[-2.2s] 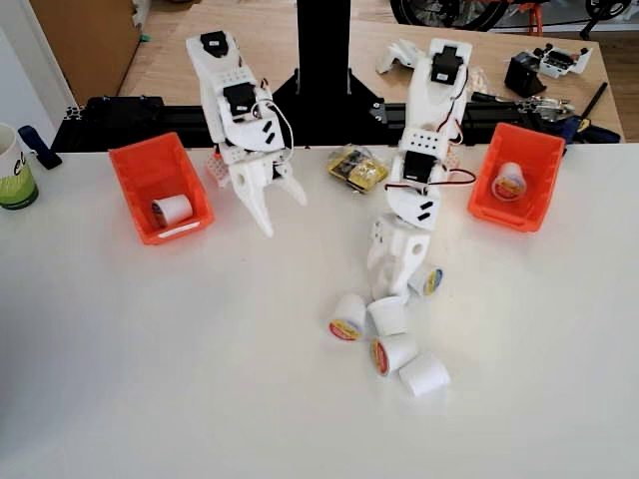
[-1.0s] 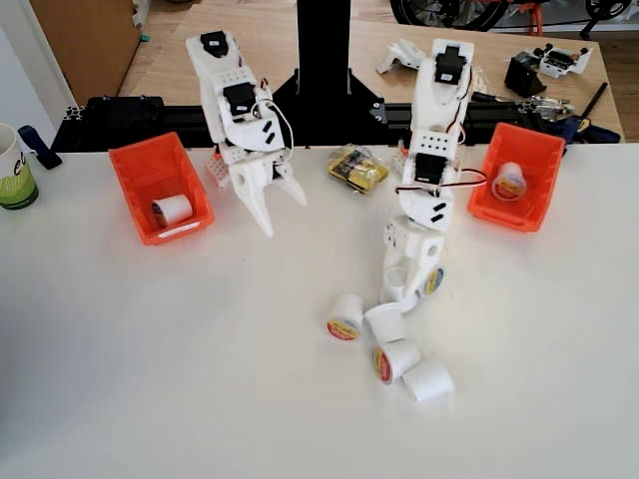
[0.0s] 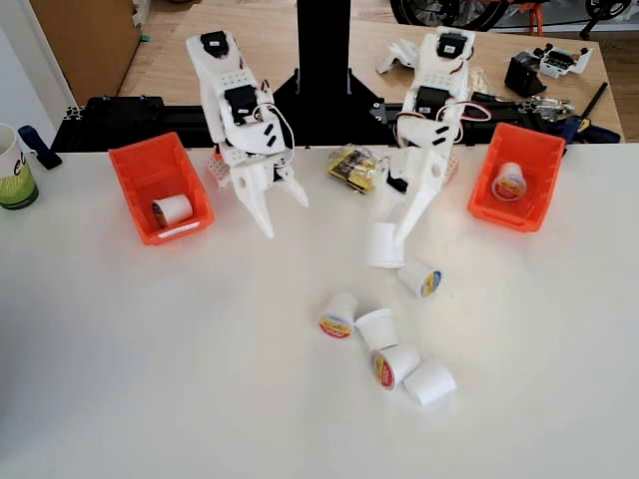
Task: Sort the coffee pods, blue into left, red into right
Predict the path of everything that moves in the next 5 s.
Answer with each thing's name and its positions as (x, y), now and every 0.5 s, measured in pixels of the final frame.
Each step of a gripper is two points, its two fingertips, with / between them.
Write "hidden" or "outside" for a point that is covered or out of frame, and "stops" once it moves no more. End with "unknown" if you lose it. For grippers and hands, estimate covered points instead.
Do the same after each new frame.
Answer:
blue-lidded coffee pod: (385, 245) (341, 227) (298, 209) (273, 216) (248, 223) (222, 222) (187, 192) (163, 159) (162, 178) stops
left gripper: (272, 237)/(307, 206) (268, 206)/(304, 173) (264, 174)/(301, 140) (262, 158)/(303, 121) (261, 142)/(306, 103) (262, 124)/(312, 81) (272, 99)/(332, 45) (274, 96)/(333, 37) (278, 101)/(337, 43) (279, 104)/(338, 47) (280, 117)/(339, 66)
right gripper: (371, 232)/(396, 244) (331, 211)/(352, 227) (291, 191)/(309, 210) (267, 197)/(285, 217) (243, 204)/(261, 224) (217, 204)/(235, 224) (183, 176)/(197, 199) (162, 141)/(172, 170) (144, 117)/(156, 156) (156, 135)/(173, 172) (230, 194)/(257, 223)

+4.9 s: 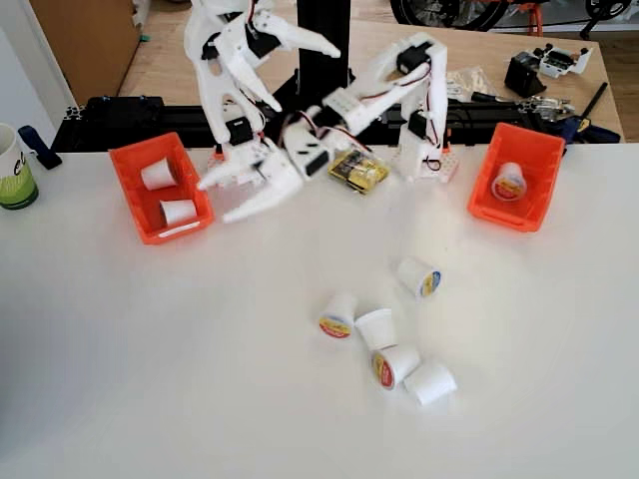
blue-lidded coffee pod: (419, 278) (419, 278) (419, 278) (419, 278) (419, 278) (419, 278) (416, 282) (415, 292) (429, 311) (437, 323) (437, 324)
left gripper: (280, 110)/(339, 55) (281, 145)/(336, 109) (306, 186)/(343, 148) (346, 233)/(380, 190) (381, 268)/(418, 221) (398, 283)/(427, 240) (398, 292)/(416, 255) (395, 296)/(409, 263) (399, 291)/(421, 255) (413, 292)/(447, 244) (424, 307)/(453, 262)
right gripper: (198, 187)/(224, 220) (358, 224)/(389, 236) (412, 219)/(426, 233) (452, 203)/(461, 213) (466, 186)/(479, 190) (466, 179)/(480, 182) (466, 176)/(480, 179) (465, 177)/(479, 180) (464, 182)/(479, 185) stops

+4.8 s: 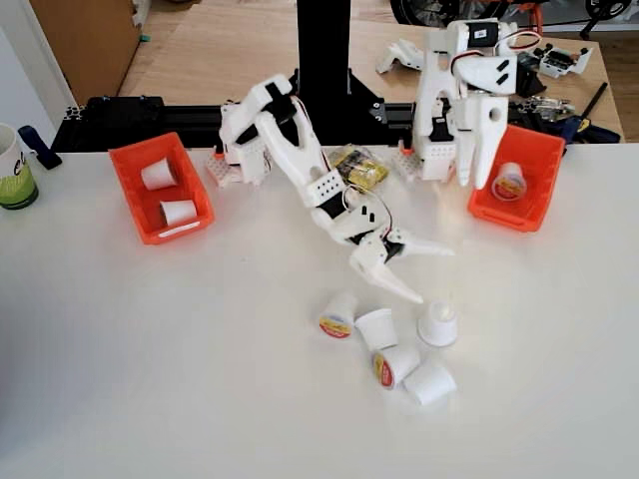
blue-lidded coffee pod: (437, 323) (437, 326) (437, 329) (436, 331) (437, 329) (437, 329) (434, 326) (416, 284) (357, 222) (299, 181) (256, 175)
blue-lidded coffee pod: (376, 329) (374, 335) (371, 340) (368, 345) stops
left gripper: (422, 301)/(454, 253) (426, 316)/(452, 275) (429, 330)/(449, 296) (432, 344)/(446, 317) (434, 334)/(458, 317) (436, 336)/(458, 318) (436, 336)/(458, 317) (417, 298)/(440, 277) (364, 234)/(376, 216) (313, 191)/(312, 177) (272, 185)/(266, 171)
right gripper: (463, 185)/(478, 188) (464, 186)/(479, 189) (464, 187)/(480, 190) (464, 189)/(481, 192) (465, 196)/(481, 198) (465, 195)/(481, 197) (465, 194)/(481, 196) (463, 188)/(480, 190) (454, 184)/(470, 187) (445, 181)/(460, 184) (441, 182)/(456, 184)

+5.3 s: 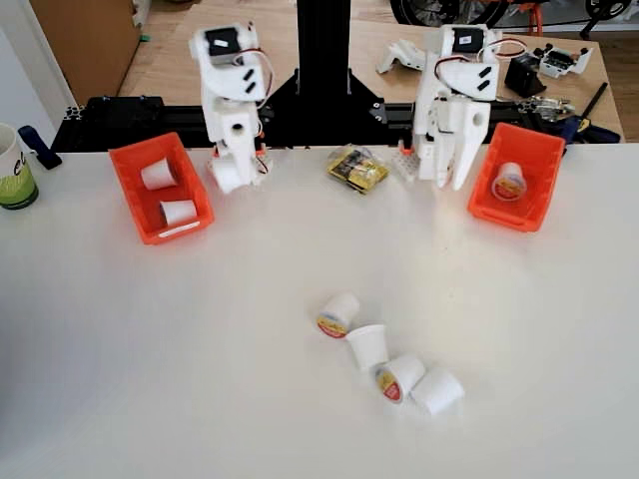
blue-lidded coffee pod: (232, 173) (171, 156) (149, 172) (151, 187) stops
red-lidded coffee pod: (337, 315) (337, 315) (337, 315) (337, 315) (337, 315) (336, 318) (328, 331) (319, 341) (310, 345) stops
left gripper: (247, 184)/(243, 168) (169, 169)/(190, 156) (149, 167)/(187, 155) (191, 180)/(234, 163) (218, 183)/(261, 164) (222, 179)/(264, 161) (222, 179)/(264, 161) (223, 181)/(265, 164) (225, 188)/(267, 173) (229, 216)/(273, 199) (230, 224)/(275, 207)
right gripper: (440, 187)/(456, 189) (405, 193)/(416, 196) (366, 217)/(375, 224) (333, 243)/(355, 265) (318, 268)/(350, 297) (317, 294)/(348, 317) (323, 305)/(346, 322) (325, 307)/(345, 320) (322, 295)/(345, 311) (315, 296)/(333, 323) (316, 295)/(328, 331)

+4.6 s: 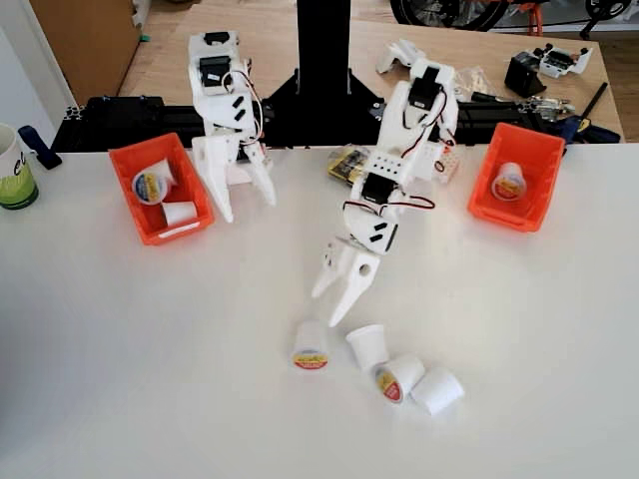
red-lidded coffee pod: (310, 345) (313, 345) (315, 345) (315, 345) (311, 345) (313, 346) (321, 317) (395, 240) (451, 157) (547, 139) (539, 148)
left gripper: (230, 222)/(274, 205) (230, 225)/(275, 207) (231, 228)/(276, 210) (232, 229)/(276, 211) (232, 228)/(276, 210) (231, 224)/(276, 208) (232, 222)/(276, 206) (239, 217)/(281, 201) (254, 215)/(292, 198) (295, 224)/(321, 206) (322, 229)/(341, 211)
right gripper: (313, 296)/(330, 325) (317, 294)/(327, 332) (318, 299)/(325, 341) (318, 309)/(323, 349) (312, 318)/(317, 359) (312, 322)/(315, 364) (314, 293)/(321, 326) (378, 217)/(399, 246) (429, 150)/(462, 161) (520, 139)/(566, 139) (515, 148)/(561, 137)

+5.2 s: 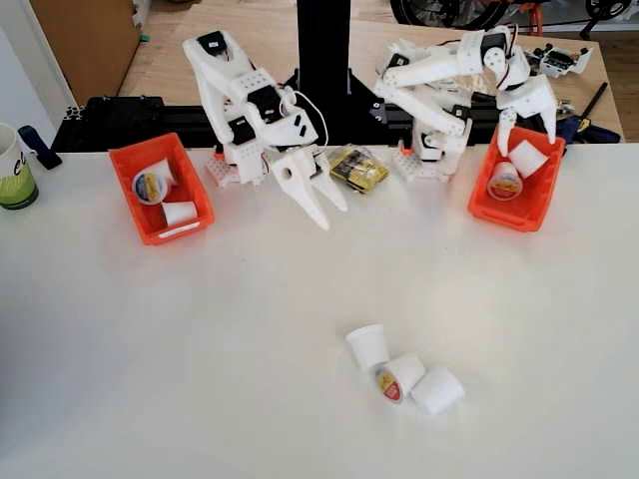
left gripper: (327, 229)/(345, 211) (338, 239)/(364, 214) (336, 306)/(382, 273) (343, 341)/(395, 307) (353, 354)/(400, 324) (350, 346)/(386, 324) (344, 331)/(375, 312) (333, 314)/(369, 289) (334, 309)/(360, 282) (334, 305)/(350, 280) (333, 311)/(358, 280)
right gripper: (503, 155)/(552, 142) (439, 201)/(483, 207) (410, 208)/(445, 217) (394, 219)/(426, 228) (388, 231)/(421, 239) (387, 233)/(418, 241) (385, 236)/(415, 245) (383, 245)/(413, 258) (381, 251)/(412, 263) stops

